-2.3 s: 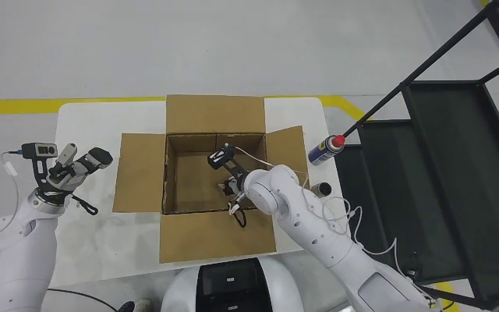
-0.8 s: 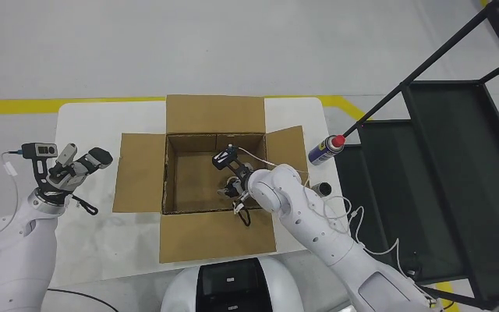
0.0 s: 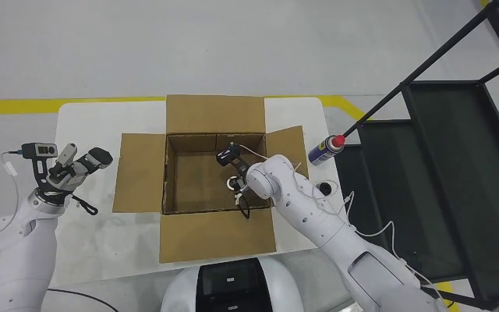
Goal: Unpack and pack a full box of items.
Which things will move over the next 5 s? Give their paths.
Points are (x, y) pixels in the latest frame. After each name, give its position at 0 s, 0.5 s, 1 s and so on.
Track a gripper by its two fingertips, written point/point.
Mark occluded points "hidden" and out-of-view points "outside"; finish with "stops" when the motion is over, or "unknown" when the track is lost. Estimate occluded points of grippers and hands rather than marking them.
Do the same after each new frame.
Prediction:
white tape roll: (233, 183) (233, 183) (232, 182) (228, 180) (223, 179) (224, 180) (227, 183) (278, 197) (290, 200) (324, 205) (328, 210)
robot's right gripper: (233, 184)/(242, 177) (232, 184)/(243, 177) (234, 182)/(239, 179) (231, 175)/(232, 175) (226, 174)/(226, 174) (226, 174)/(226, 174) (224, 176)/(225, 176) (282, 192)/(283, 192) (291, 195)/(292, 194) (324, 200)/(325, 200) (328, 209)/(328, 208)

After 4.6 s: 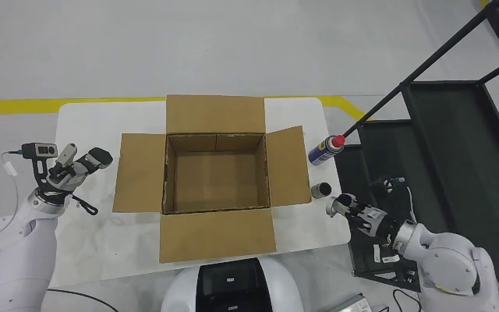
white tape roll: (332, 207) (327, 211) (321, 214) (316, 215) (313, 217) (313, 217) (313, 217) (313, 217) (313, 217) (311, 217) (312, 213)
robot's right gripper: (332, 202)/(333, 201) (326, 212)/(326, 212) (324, 212)/(325, 212) (319, 213)/(320, 213) (308, 217)/(339, 213) (317, 219)/(344, 215) (308, 217)/(333, 215) (311, 217)/(326, 217) (308, 216)/(322, 215) (315, 215)/(316, 215) (314, 215)/(314, 214)

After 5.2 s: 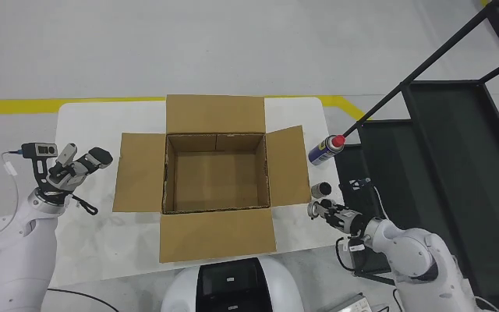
white tape roll: (313, 210) (300, 187) (255, 181) (242, 168) (239, 175) stops
robot's right gripper: (316, 207)/(316, 206) (305, 184)/(306, 183) (258, 176)/(258, 176) (245, 164)/(246, 163) (243, 171)/(243, 171) (237, 179)/(249, 170) (224, 193)/(261, 169) (287, 192)/(319, 165) (331, 183)/(366, 178) (317, 191)/(350, 189) (308, 190)/(341, 189)

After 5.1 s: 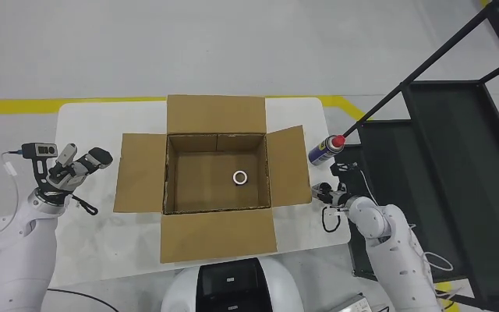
small black and grey cylinder: (321, 190) (321, 190) (324, 190) (336, 185) (317, 168) (267, 179) (248, 178) (229, 178) (214, 177) (216, 176) (218, 175)
robot's right gripper: (307, 190)/(339, 189) (305, 186)/(337, 186) (316, 186)/(331, 186) (328, 181)/(346, 180) (303, 167)/(322, 159) (252, 179)/(270, 166) (252, 179)/(270, 166) (215, 172)/(231, 157) (203, 178)/(216, 164) (206, 178)/(219, 165) (201, 184)/(229, 155)

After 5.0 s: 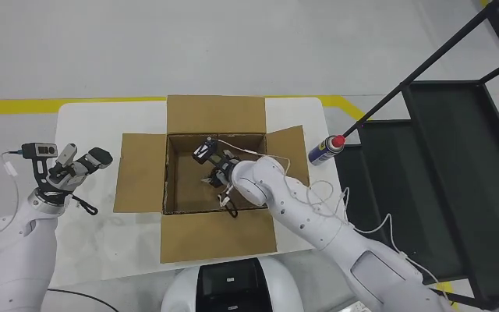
blue WD-40 spray can with red cap: (326, 150) (326, 150) (326, 150) (326, 150) (326, 150) (326, 150) (326, 150) (326, 150) (325, 149) (327, 146) (318, 140)
robot's right gripper: (201, 184)/(229, 155) (218, 174)/(253, 138) (269, 158)/(309, 134) (278, 150)/(319, 130) (316, 150)/(361, 145) (315, 154)/(359, 149) (311, 160)/(351, 156) (307, 155)/(344, 153) (307, 148)/(343, 147) (313, 145)/(332, 144) (328, 133)/(351, 131)

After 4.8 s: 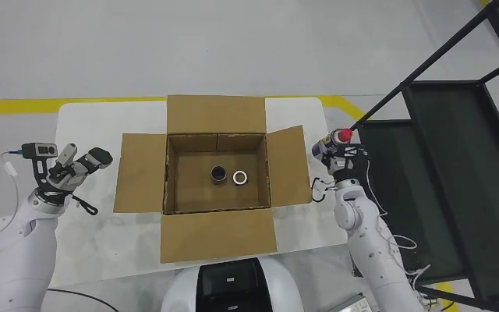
blue WD-40 spray can with red cap: (331, 144) (299, 135) (247, 152) (221, 165) (212, 166) (194, 171) (185, 176) (184, 179) (186, 181) (200, 181) (202, 181)
robot's left gripper: (109, 149)/(70, 147) (109, 149)/(70, 147) (109, 149)/(70, 147) (109, 149)/(70, 147) (109, 149)/(70, 147) (109, 149)/(70, 147) (109, 149)/(70, 147) (109, 149)/(70, 147) (108, 149)/(70, 146) (106, 153)/(86, 147) (140, 149)/(122, 142)
robot's right gripper: (320, 141)/(340, 140) (311, 123)/(337, 114) (220, 168)/(237, 149) (210, 175)/(225, 157) (206, 180)/(220, 165) (178, 172)/(194, 166) (175, 179)/(192, 173) (170, 182)/(198, 175) (158, 181)/(189, 168) (202, 205)/(212, 171) (253, 200)/(261, 163)

